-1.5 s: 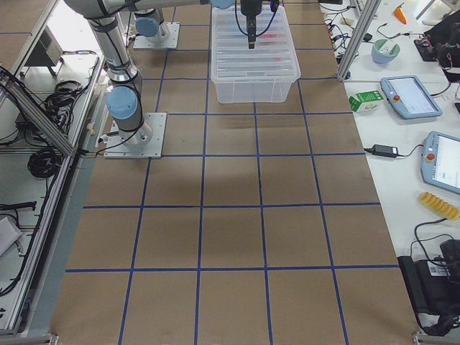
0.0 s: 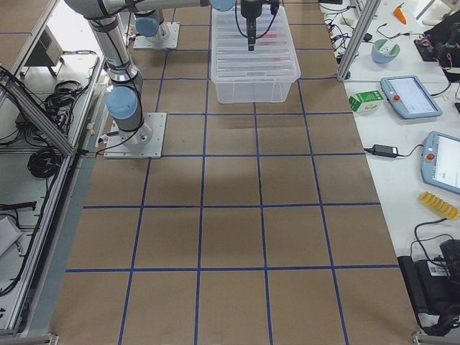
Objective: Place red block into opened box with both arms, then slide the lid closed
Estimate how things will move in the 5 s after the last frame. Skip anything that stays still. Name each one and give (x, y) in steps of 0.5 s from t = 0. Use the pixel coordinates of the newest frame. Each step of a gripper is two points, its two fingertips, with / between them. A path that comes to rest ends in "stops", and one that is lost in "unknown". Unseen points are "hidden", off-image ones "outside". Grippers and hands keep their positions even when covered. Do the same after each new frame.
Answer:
clear plastic box lid: (254, 42) (254, 42) (254, 42) (254, 45) (254, 47) (254, 50) (254, 58) (254, 66) stops
black gripper: (251, 51)/(251, 48) (254, 65)/(254, 62) (258, 79)/(258, 76) (260, 88)/(260, 84) (261, 95)/(261, 92) (263, 102)/(263, 99) (263, 112)/(263, 108) (263, 121)/(264, 118) (262, 107)/(262, 104) (260, 83)/(260, 80) (259, 62)/(259, 59)

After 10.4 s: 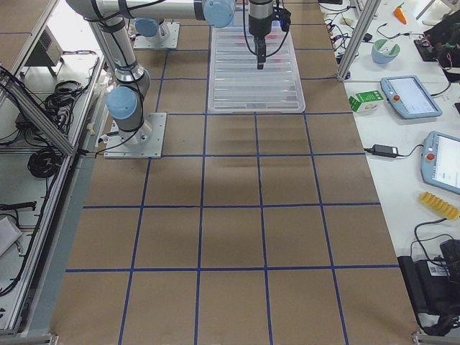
clear plastic box lid: (254, 68) (254, 68) (255, 66) (255, 63) (255, 60) (254, 48) (254, 42) stops
black gripper: (260, 70)/(260, 66) (256, 110)/(256, 105) (254, 125)/(254, 121) (254, 124)/(254, 120) (254, 123)/(254, 119) (255, 107)/(256, 104) (259, 96)/(259, 92) (263, 88)/(263, 84) (259, 65)/(259, 62) (255, 49)/(255, 46) (255, 49)/(255, 46)

